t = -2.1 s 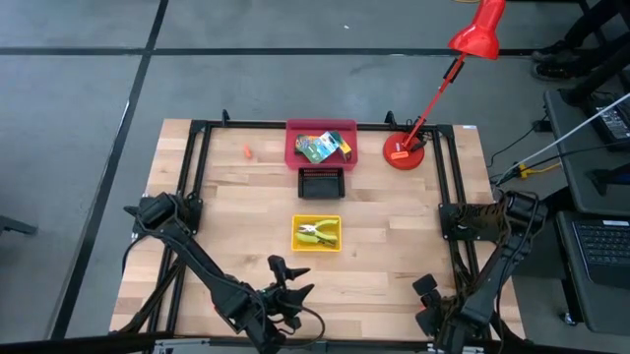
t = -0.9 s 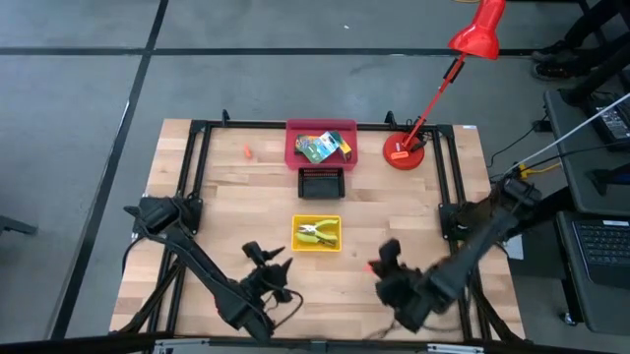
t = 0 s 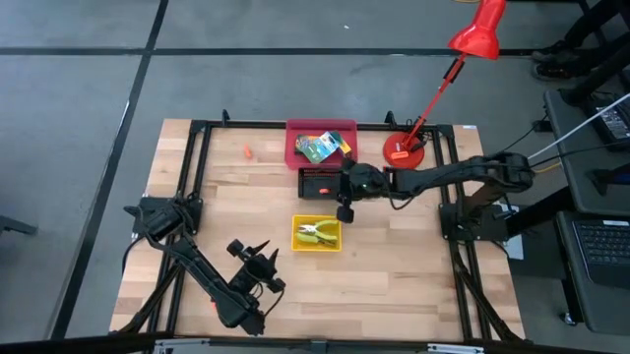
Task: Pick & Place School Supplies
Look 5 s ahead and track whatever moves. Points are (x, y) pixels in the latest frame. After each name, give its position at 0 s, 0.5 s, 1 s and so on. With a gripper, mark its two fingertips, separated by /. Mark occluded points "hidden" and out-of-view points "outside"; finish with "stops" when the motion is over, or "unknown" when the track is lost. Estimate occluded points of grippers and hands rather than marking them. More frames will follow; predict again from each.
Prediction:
robot's right gripper: (324, 190)/(324, 188) (329, 175)/(329, 173) (334, 186)/(338, 173) (387, 179)/(391, 173) (400, 166)/(398, 157) (397, 162)/(393, 153) (400, 157)/(398, 148) (400, 157)/(398, 148) (397, 159)/(395, 150) (400, 157)/(398, 150) (400, 157)/(399, 154)

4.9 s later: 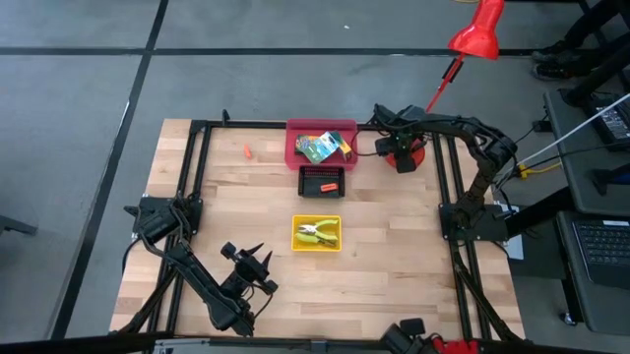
orange eraser: hidden hidden hidden (326, 180) (319, 185) (310, 188) stops
robot's left gripper: (264, 243)/(272, 250) (264, 243)/(272, 250) (264, 243)/(272, 250) (264, 243)/(272, 250) (264, 244)/(272, 251) (255, 243)/(263, 249) (250, 243)/(259, 251) (249, 312)/(246, 327) (237, 209)/(245, 216) (228, 137)/(239, 139) (240, 139)/(248, 140)
robot's right gripper: (400, 156)/(400, 153) (396, 163)/(395, 160) (367, 191)/(365, 187) (333, 184)/(331, 180) (328, 181)/(325, 174) (326, 191)/(323, 182) (336, 247)/(331, 238) (356, 292)/(348, 282) (348, 292)/(344, 280) (354, 298)/(353, 285) (360, 314)/(360, 301)

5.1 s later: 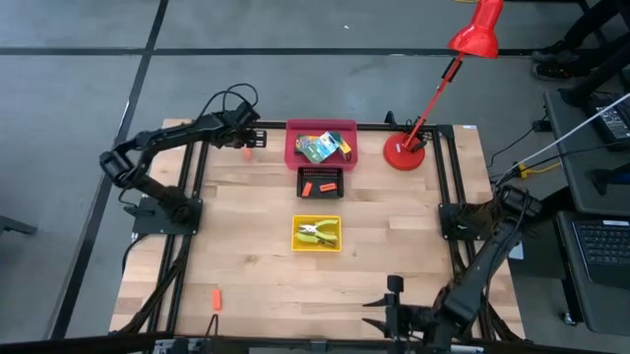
orange eraser: (247, 151) (247, 151) (247, 151) (247, 151) hidden hidden (298, 152) (316, 171) (326, 193) stops
robot's left gripper: (241, 141)/(250, 141) (246, 146)/(254, 146) (243, 149)/(251, 149) (245, 154)/(253, 154) (247, 151)/(252, 152) (251, 151)/(253, 151) (296, 156)/(297, 157) (315, 176)/(317, 177) (320, 168)/(327, 176) (333, 182)/(339, 193) (362, 223)/(363, 237)
robot's right gripper: (362, 317)/(363, 305) (386, 316)/(387, 304) (389, 308)/(391, 296) (394, 307)/(396, 295) (408, 274)/(411, 262) (416, 242)/(418, 231) (416, 231)/(417, 220) (416, 229)/(417, 218) (419, 234)/(419, 223) (423, 240)/(422, 229) (427, 286)/(425, 273)

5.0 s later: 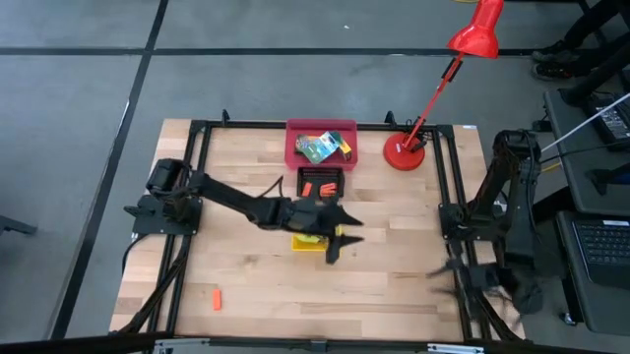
orange eraser: (217, 300) (217, 300) (217, 300) (217, 300) (217, 300) hidden hidden hidden (301, 199) (317, 178) (321, 180)
robot's left gripper: (362, 223)/(363, 237) (347, 236)/(350, 251) (312, 212)/(318, 225) (241, 246)/(249, 253) (196, 291)/(204, 299) (212, 297)/(223, 302) (215, 298)/(224, 301) (229, 283)/(232, 285) (287, 213)/(290, 215) (319, 176)/(321, 179) (321, 177)/(323, 186)
robot's right gripper: (427, 286)/(425, 273) (383, 286)/(376, 274) (394, 226)/(390, 215) (406, 215)/(404, 204) (408, 212)/(405, 201) (409, 217)/(406, 205) (411, 224)/(407, 212) stops

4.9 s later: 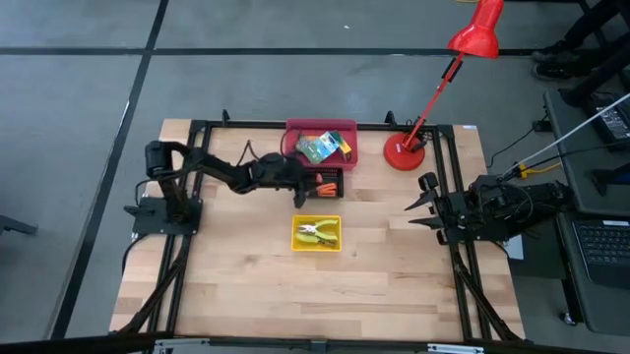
orange eraser: (318, 178) (331, 187) stops
robot's left gripper: (320, 179)/(322, 184) (311, 175)/(311, 192) (273, 171)/(274, 186) (267, 191)/(266, 204) (259, 192)/(258, 205) (251, 198)/(250, 211) stops
robot's right gripper: (408, 222)/(405, 210) (408, 221)/(404, 210) (416, 213)/(414, 201) (417, 211)/(414, 199) (418, 209)/(415, 197) (418, 208)/(416, 196) (418, 215)/(415, 203) (412, 211)/(409, 200) (410, 211)/(408, 200) (426, 242)/(418, 233) (421, 245)/(413, 240)

